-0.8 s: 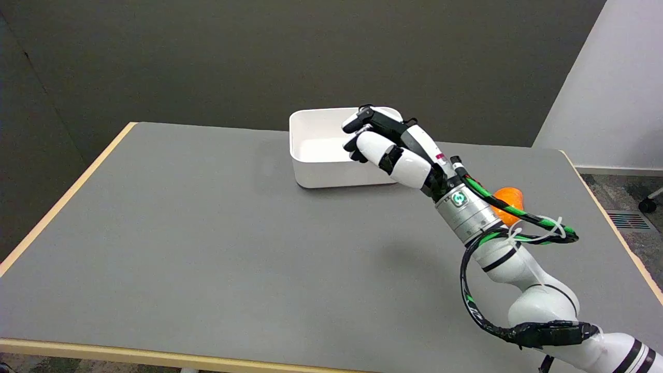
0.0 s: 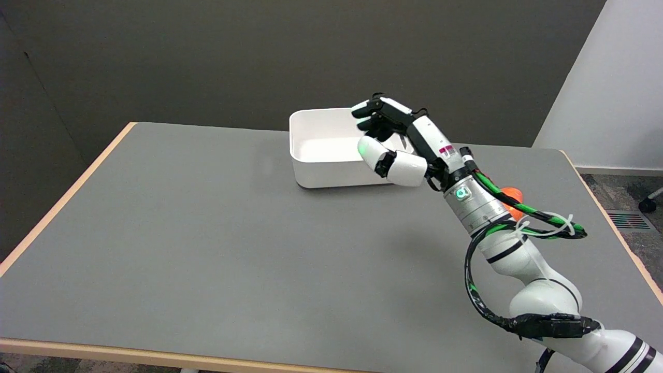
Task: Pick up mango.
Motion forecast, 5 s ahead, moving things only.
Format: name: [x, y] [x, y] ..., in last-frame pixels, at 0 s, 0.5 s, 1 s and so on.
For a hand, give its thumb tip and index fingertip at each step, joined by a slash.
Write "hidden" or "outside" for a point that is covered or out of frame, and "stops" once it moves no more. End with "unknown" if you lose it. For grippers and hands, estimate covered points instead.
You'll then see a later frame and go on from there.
white five-fingered robot hand: [362, 143]/[352, 112] [402, 138]/[411, 106] [445, 148]/[466, 122] [483, 171]/[511, 156] [496, 179]/[528, 170] [484, 155]/[515, 147] [475, 170]/[520, 163] [467, 185]/[524, 180] [458, 196]/[526, 192] [456, 192]/[525, 187] [477, 188]/[550, 187]

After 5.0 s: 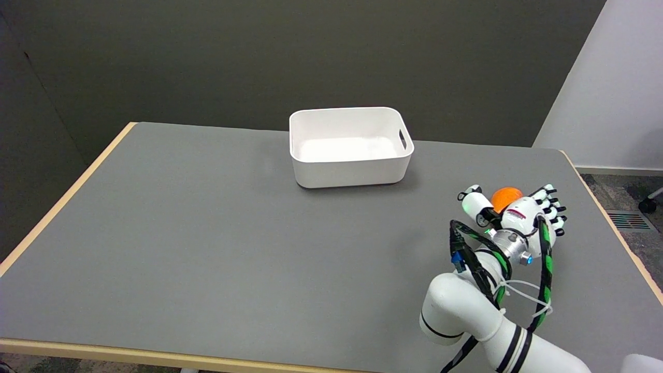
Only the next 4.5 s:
orange mango: [506, 208] [506, 208] [506, 208] [494, 201] [496, 202] hidden [491, 200] [486, 202] [477, 194] [469, 182]
white five-fingered robot hand: [477, 188]/[550, 187] [468, 185]/[538, 183] [465, 190]/[530, 189] [465, 199]/[532, 196] [463, 184]/[527, 178] [459, 177]/[521, 169] [457, 179]/[517, 171] [457, 192]/[511, 180] [453, 192]/[499, 174] [445, 182]/[487, 161]

